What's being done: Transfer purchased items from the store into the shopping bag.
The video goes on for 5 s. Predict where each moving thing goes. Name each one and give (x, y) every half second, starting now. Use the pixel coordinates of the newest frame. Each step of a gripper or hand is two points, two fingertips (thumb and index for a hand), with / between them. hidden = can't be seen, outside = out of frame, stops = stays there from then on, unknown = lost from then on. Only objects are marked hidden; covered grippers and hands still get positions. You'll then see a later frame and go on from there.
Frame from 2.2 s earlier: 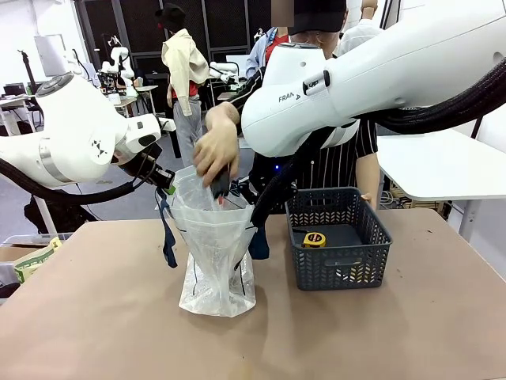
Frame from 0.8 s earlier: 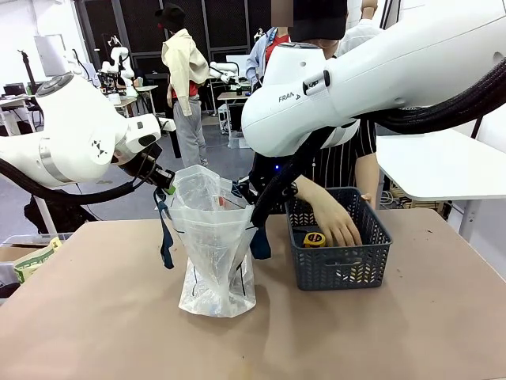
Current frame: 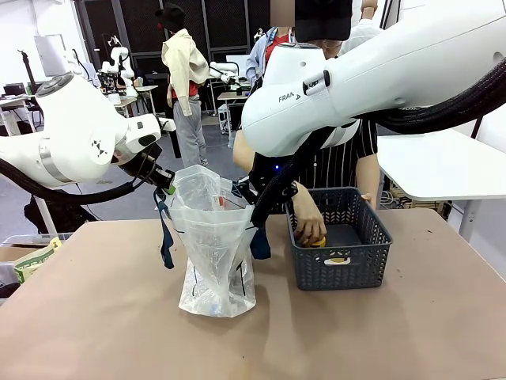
yellow tape measure: (314, 240) (317, 237) (326, 234) (341, 243) (342, 245) (342, 245) (342, 245) (340, 242) (335, 234) hidden (229, 151)
roll of tape: (338, 262) (338, 262) (338, 262) (338, 262) (338, 262) (338, 262) (338, 262) (336, 256) (330, 239) hidden (225, 162)
hand on the left: (323, 234)/(318, 243) (330, 232)/(322, 240) (342, 230)/(333, 238) (359, 240)/(353, 248) (363, 242)/(357, 248) (354, 237)/(348, 242) (347, 236)/(343, 240) (346, 242)/(355, 246) (328, 221)/(329, 232) (265, 177)/(252, 185) (236, 166)/(214, 176)

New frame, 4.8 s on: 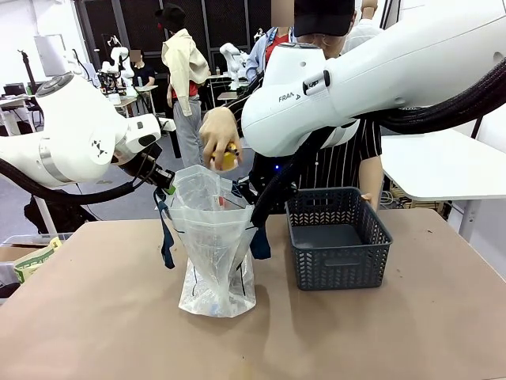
translucent shopping bag with blue handles: (214, 244) (214, 244) (214, 244) (214, 244) (212, 244) (210, 246) (209, 249) (208, 252) (207, 255) (208, 256) (210, 259)
dark gray plastic basket: (338, 239) (338, 239) (338, 239) (337, 238) (332, 228) (321, 203) (317, 200) (335, 189) (364, 164) (387, 141) (428, 146)
hand on the left: (240, 161)/(217, 169) (231, 172)/(209, 185) (242, 191)/(227, 205) (278, 214)/(276, 228) (285, 207)/(283, 230) (279, 192)/(278, 210) (273, 189)/(274, 205) (286, 171)/(293, 184) (321, 148)/(336, 165) (356, 145)/(375, 154) (402, 142)/(417, 149)
hand on the right: (362, 196)/(372, 212) (362, 196)/(372, 212) (362, 196)/(371, 212) (361, 194)/(369, 210) (353, 182)/(361, 197) (341, 160)/(349, 172) (328, 154)/(337, 165) (330, 148)/(342, 158) outside outside outside
robot's left gripper: (172, 192)/(172, 192) (172, 192)/(172, 192) (172, 192)/(172, 192) (173, 192)/(173, 192) (185, 195)/(178, 193) (195, 196)/(180, 198) (196, 189)/(182, 199) (201, 183)/(191, 194) (203, 185)/(194, 197) (207, 183)/(198, 195) (209, 178)/(200, 194)
robot's right gripper: (260, 218)/(259, 218) (260, 218)/(259, 218) (260, 218)/(259, 218) (260, 218)/(259, 218) (251, 216)/(250, 216) (249, 215)/(248, 215) (232, 212)/(232, 212) (221, 217)/(220, 217) (210, 218)/(209, 218) (205, 224)/(204, 224) (200, 229)/(199, 229)

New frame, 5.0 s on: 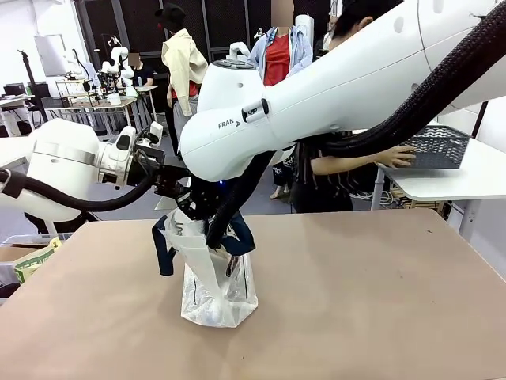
dark gray plastic basket: (428, 146) (451, 154) stops
dark gray plastic basket: hidden hidden hidden (399, 120) (399, 120) (399, 120) (399, 120) (399, 120) (399, 120) (404, 120) (415, 125)
hand on the left: (402, 142)/(417, 149) (429, 139)/(444, 154) (428, 148)/(443, 160) (428, 154)/(443, 165) stops
hand on the right: outside outside outside (405, 142)/(410, 150) (404, 141)/(410, 149) (403, 140)/(410, 147) (403, 136)/(409, 145) outside outside outside (390, 117)/(387, 136)
robot's left gripper: (209, 178)/(200, 194) (211, 185)/(200, 200) (215, 194)/(204, 205) (215, 200)/(210, 205) (213, 204)/(213, 204) (213, 204)/(213, 204) (213, 205)/(212, 206) (212, 205)/(212, 206) (212, 208)/(212, 208) (215, 211)/(215, 212) (215, 212)/(215, 212)
robot's right gripper: (200, 229)/(199, 229) (195, 230)/(194, 230) (194, 231)/(193, 231) (194, 230)/(194, 230) (195, 230)/(194, 230) (195, 229)/(194, 229) (202, 214)/(182, 216) (269, 172)/(230, 170) (419, 152)/(376, 143) (492, 191)/(445, 175) (494, 196)/(448, 179)

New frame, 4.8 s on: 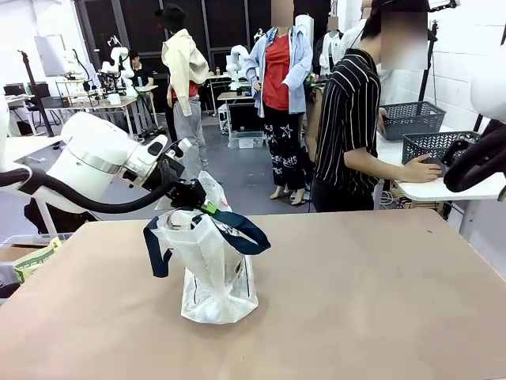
translucent shopping bag with blue handles: (211, 253) (201, 248) (176, 243) (104, 236) (63, 229) (50, 240) stops
yellow tape measure: hidden hidden hidden (146, 266) (78, 264) (51, 278) (55, 281) stops
roll of tape: hidden hidden hidden (142, 286) (62, 285) (31, 300) stops
dark gray plastic basket: (411, 120) (421, 132) (429, 142) stops
hand on the right: (387, 114)/(385, 132) (393, 122)/(390, 142) (396, 129)/(393, 148) (391, 136)/(390, 143) (393, 156)/(399, 157) stops
robot's left gripper: (215, 213)/(215, 213) (212, 204)/(212, 204) (177, 185)/(176, 185) (123, 166)/(123, 166) (55, 162)/(54, 162) (60, 168)/(56, 169) (86, 132)/(66, 136) (172, 125)/(143, 125) (244, 169)/(221, 164) (247, 176)/(225, 171) (247, 175)/(225, 171)

